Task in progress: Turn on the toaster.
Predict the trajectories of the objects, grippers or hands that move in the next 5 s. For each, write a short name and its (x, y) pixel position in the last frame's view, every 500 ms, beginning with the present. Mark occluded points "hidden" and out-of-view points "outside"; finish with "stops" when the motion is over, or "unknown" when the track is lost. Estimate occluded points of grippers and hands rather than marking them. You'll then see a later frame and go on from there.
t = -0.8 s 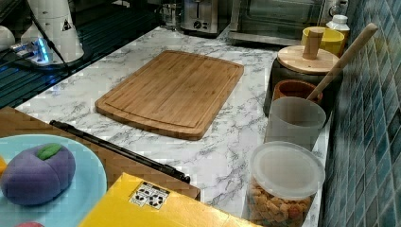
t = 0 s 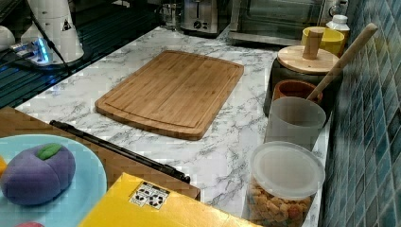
black toaster lever: (198, 2) (198, 2) (198, 2) (198, 2) (198, 2) (198, 2) (198, 2) (198, 2) (198, 3) (198, 9) (197, 13)

